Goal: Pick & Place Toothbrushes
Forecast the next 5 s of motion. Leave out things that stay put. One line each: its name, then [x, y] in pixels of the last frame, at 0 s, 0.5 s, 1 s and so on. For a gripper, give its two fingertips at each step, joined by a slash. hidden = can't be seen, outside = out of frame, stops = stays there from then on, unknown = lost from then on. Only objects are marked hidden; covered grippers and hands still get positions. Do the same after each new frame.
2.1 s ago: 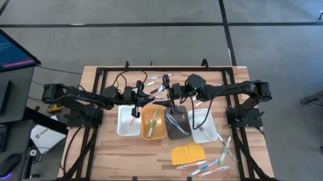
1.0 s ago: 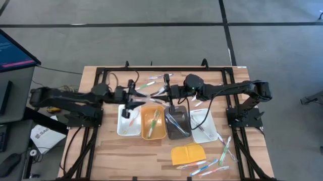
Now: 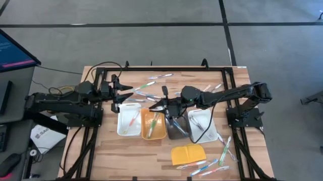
pink toothbrush: [153, 110] [146, 116] hidden [137, 118] [138, 119] hidden hidden hidden hidden hidden hidden
robot's left gripper: [133, 88]/[134, 93] [130, 88]/[131, 93] [127, 88]/[127, 93] stops
robot's right gripper: [149, 109]/[149, 109] [140, 119]/[139, 119] [137, 115]/[137, 115] [134, 116]/[133, 116] [134, 118]/[134, 117] [135, 117]/[135, 116] [135, 117]/[133, 115] [133, 117]/[130, 114] [135, 123]/[133, 120] [133, 130]/[133, 130] [130, 133]/[130, 133]

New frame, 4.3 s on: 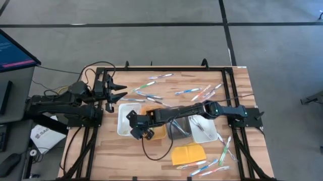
white plastic tray: [129, 120] [129, 118] [130, 117] [130, 116] [130, 112] [130, 112] [130, 112] [130, 113] stops
robot's right gripper: [134, 128]/[133, 127] [130, 133]/[130, 133] [130, 134]/[130, 134] [128, 132]/[128, 132] [128, 124]/[128, 124] [130, 121]/[130, 121] [132, 121]/[132, 121] [132, 127]/[132, 127] stops

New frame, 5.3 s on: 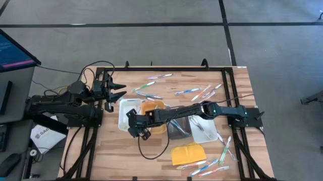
robot's left gripper: [127, 86]/[127, 91] [127, 86]/[127, 91] [127, 86]/[127, 91] [127, 86]/[127, 91] [127, 86]/[127, 91] [125, 85]/[126, 90] [130, 86]/[131, 91] [137, 85]/[137, 90] [137, 84]/[138, 90] [135, 78]/[138, 82] [136, 88]/[138, 90]
robot's right gripper: [132, 126]/[132, 126] [132, 126]/[132, 126] [133, 125]/[133, 125] [132, 120]/[132, 120] [139, 110]/[139, 110] [157, 111]/[157, 111] [174, 109]/[174, 109] [191, 103]/[191, 103] [189, 106]/[189, 106] [183, 95]/[183, 95] [182, 98]/[182, 98]

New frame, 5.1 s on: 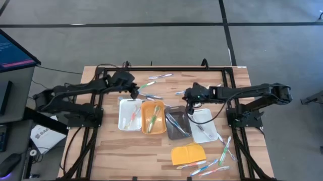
green toothbrush: [144, 86] [144, 86] [144, 86] [144, 86] [144, 86] [143, 86] [143, 86] [145, 85] [149, 84] [150, 92] [152, 100]
robot's left gripper: [137, 84]/[139, 87] [143, 77]/[145, 80] [143, 77]/[145, 80] [146, 77]/[148, 80] [145, 79]/[146, 83] [145, 84]/[146, 87] [144, 85]/[144, 86] [146, 82]/[146, 82] [150, 85]/[150, 85] [151, 91]/[151, 91] [148, 103]/[148, 103]
robot's right gripper: [182, 98]/[182, 98] [182, 100]/[182, 100] [181, 102]/[181, 102] [180, 102]/[180, 102] [179, 95]/[179, 95] [179, 91]/[179, 91] [179, 92]/[179, 92] [178, 91]/[178, 91] [175, 97]/[175, 97] [171, 88]/[171, 88] [169, 101]/[167, 96]

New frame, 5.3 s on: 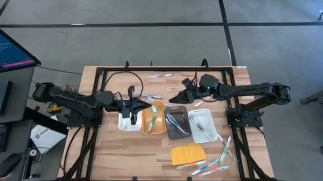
green toothbrush: [152, 105] [160, 112] [165, 115] [166, 114] [167, 114] [168, 115] [168, 115] [167, 115] [167, 108] [167, 101] [160, 101]
robot's left gripper: [151, 105]/[151, 105] [158, 113]/[158, 113] [165, 115]/[165, 115] [164, 115]/[164, 115] [167, 118]/[167, 118] [166, 116]/[166, 116] [166, 116]/[166, 116] [159, 110]/[160, 112] [140, 99]/[143, 106] [133, 92]/[137, 99] [129, 87]/[133, 92]
robot's right gripper: [169, 102]/[168, 102] [170, 111]/[169, 114] [169, 113]/[170, 114] [169, 115]/[170, 117] [164, 123]/[165, 125] [164, 123]/[165, 125] [165, 124]/[165, 124] [164, 123]/[164, 123] [162, 117]/[162, 117] [164, 113]/[164, 113] [161, 112]/[161, 112]

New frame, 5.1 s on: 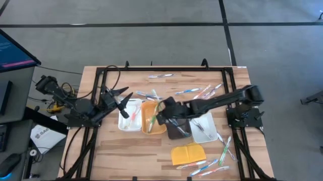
green toothbrush: [158, 101] [156, 104] [154, 107] [152, 112] [152, 115] [152, 117] stops
robot's left gripper: [129, 87]/[133, 92] [127, 88]/[130, 92] [125, 88]/[128, 91] stops
robot's right gripper: [159, 113]/[160, 112] [160, 114]/[161, 114] [162, 117]/[162, 116] [157, 122]/[157, 122] [157, 124]/[158, 123] [157, 124]/[158, 123] [156, 124]/[157, 123] [155, 125]/[157, 122] [156, 115]/[160, 109] [184, 102]/[188, 96] [184, 111]/[187, 104]

